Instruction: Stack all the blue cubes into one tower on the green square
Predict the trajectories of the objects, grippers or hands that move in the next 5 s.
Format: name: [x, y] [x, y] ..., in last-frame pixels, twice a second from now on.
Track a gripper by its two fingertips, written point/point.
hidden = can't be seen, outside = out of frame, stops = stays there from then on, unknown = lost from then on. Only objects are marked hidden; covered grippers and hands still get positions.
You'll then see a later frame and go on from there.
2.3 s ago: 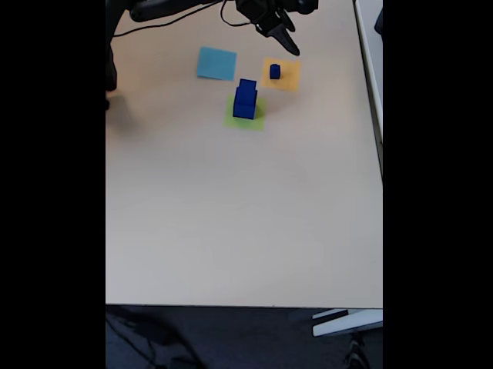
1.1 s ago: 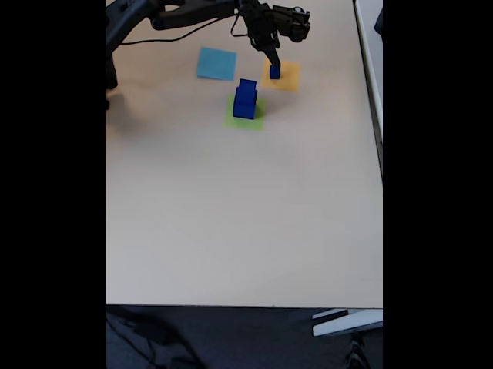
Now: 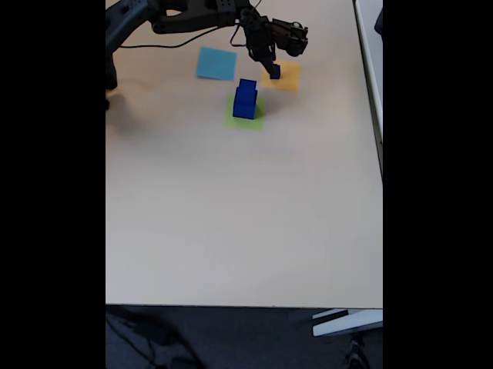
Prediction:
tiny blue cube: [275, 68] [275, 68] [275, 69] [275, 69] [275, 69] [275, 69] [275, 69] [274, 69] [273, 69] [263, 56] [248, 52]
gripper: [276, 62]/[276, 73] [274, 64]/[274, 73] [275, 67]/[274, 75] [274, 67]/[274, 76] [277, 65]/[276, 74] [277, 65]/[277, 72] [276, 66]/[276, 71] [275, 67]/[275, 70] [274, 67]/[274, 69] [265, 55]/[265, 57] [252, 51]/[251, 53]

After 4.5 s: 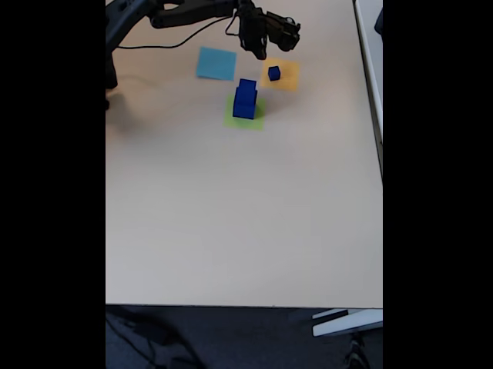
tiny blue cube: [263, 56] [248, 52] [235, 55] [225, 60] [221, 63] stops
gripper: [265, 55]/[265, 57] [252, 51]/[251, 53] [238, 55]/[237, 57] [225, 61]/[225, 63] [225, 61]/[224, 63] [223, 63]/[222, 65] [224, 63]/[222, 73] [257, 44]/[254, 61] [265, 61]/[264, 81] [275, 66]/[275, 84] [276, 62]/[277, 78]

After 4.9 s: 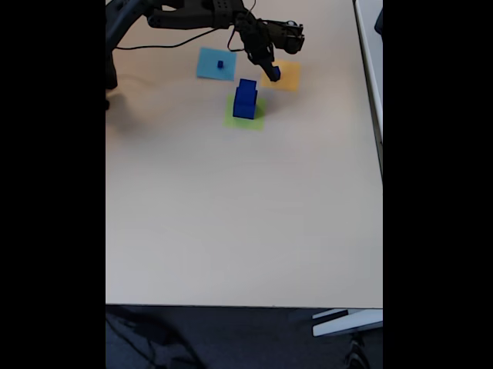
small blue cube: [274, 74] [274, 74] [274, 72] [273, 67] [271, 63] [267, 60] [263, 60] [256, 70] [252, 73] [249, 80] [249, 80]
gripper: [276, 62]/[277, 79] [275, 64]/[277, 79] [274, 65]/[275, 74] [274, 65]/[275, 71] [274, 56]/[275, 62] [267, 50]/[269, 56] [260, 57]/[261, 63] [256, 67]/[256, 73] [252, 69]/[251, 76] [249, 76]/[248, 82] [249, 76]/[248, 82]

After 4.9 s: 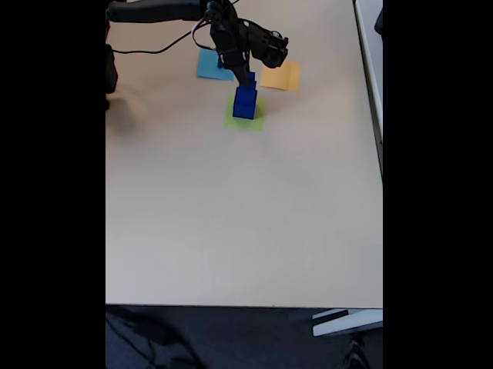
gripper: [249, 76]/[248, 82] [250, 76]/[249, 83] [252, 76]/[251, 83] [253, 76]/[252, 83] [251, 78]/[250, 84] [250, 79]/[249, 85] [250, 79]/[249, 85] [250, 79]/[249, 86] [250, 77]/[249, 87] [255, 72]/[253, 87] [272, 60]/[271, 79]

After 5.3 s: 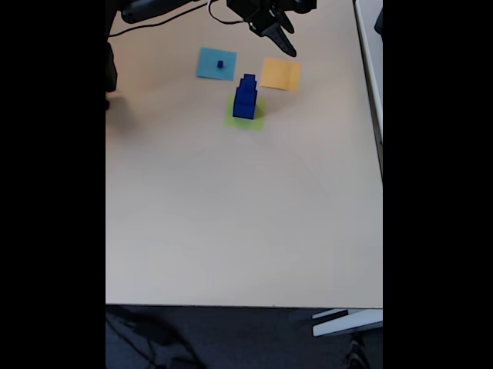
tiny blue cube: [220, 65] [220, 65] [220, 65] [220, 65] [220, 65] [220, 65] [220, 65] [220, 65] [220, 65] [224, 62] [233, 56]
gripper: [294, 37]/[296, 57] [271, 23]/[271, 43] [252, 44]/[249, 62] [243, 49]/[241, 65] [230, 54]/[227, 70] [227, 58]/[224, 72] [226, 58]/[225, 68] [222, 62]/[221, 72] [223, 63]/[222, 70] [223, 64]/[223, 66] [237, 52]/[237, 55]

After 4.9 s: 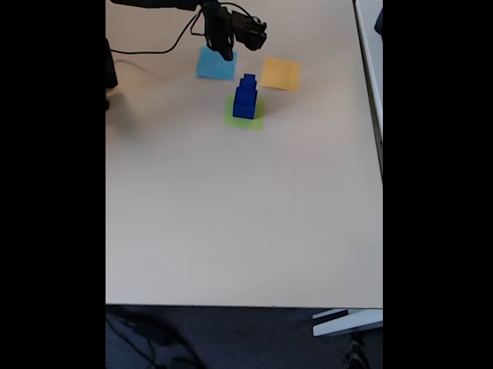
tiny blue cube: [230, 58] [248, 50] [253, 62] [252, 68] [250, 73] stops
gripper: [232, 56]/[232, 59] [250, 48]/[250, 51] [255, 61]/[255, 64] [255, 67]/[255, 70] [252, 72]/[252, 75] stops

